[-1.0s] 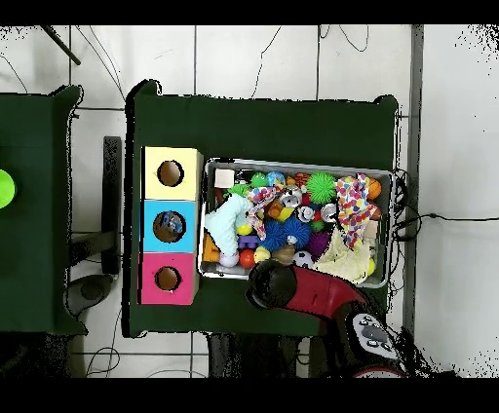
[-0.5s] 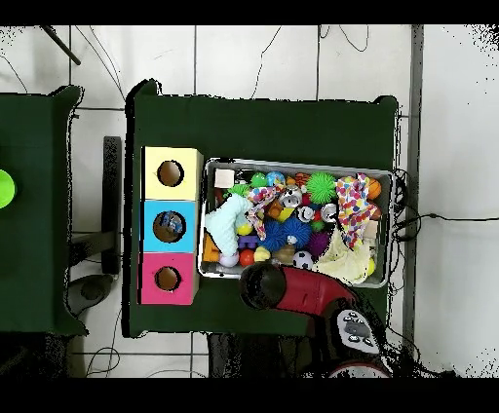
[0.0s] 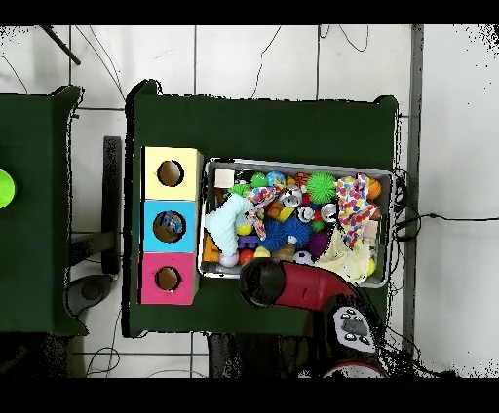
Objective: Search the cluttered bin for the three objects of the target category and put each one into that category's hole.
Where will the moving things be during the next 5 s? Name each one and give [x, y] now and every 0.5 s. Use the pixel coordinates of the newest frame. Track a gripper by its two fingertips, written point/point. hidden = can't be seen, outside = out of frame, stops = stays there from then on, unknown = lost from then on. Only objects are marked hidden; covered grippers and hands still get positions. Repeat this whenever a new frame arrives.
gripper: [267, 274]/[280, 282] [277, 277]/[290, 285] [283, 270]/[296, 279] [291, 255]/[304, 264] [291, 247]/[303, 255] [283, 256]/[295, 263] [273, 267]/[286, 273] [269, 266]/[282, 271] [266, 266]/[280, 270] [265, 268]/[279, 270] [270, 264]/[284, 266]

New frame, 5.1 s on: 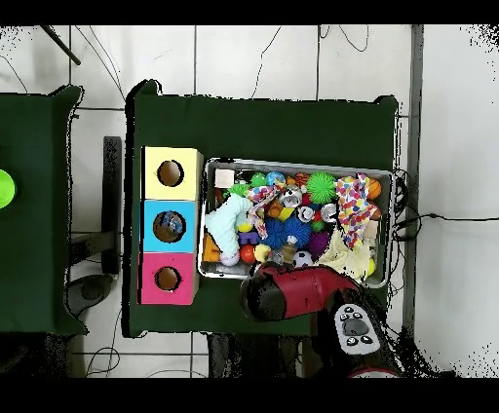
gripper: [270, 263]/[285, 266] [272, 261]/[286, 263] [274, 257]/[289, 259] [276, 251]/[290, 253] [269, 247]/[283, 248] [268, 249]/[283, 251] [280, 256]/[294, 260] [301, 246]/[313, 254] [324, 249]/[334, 261] [330, 277]/[338, 291] [298, 286]/[305, 300]

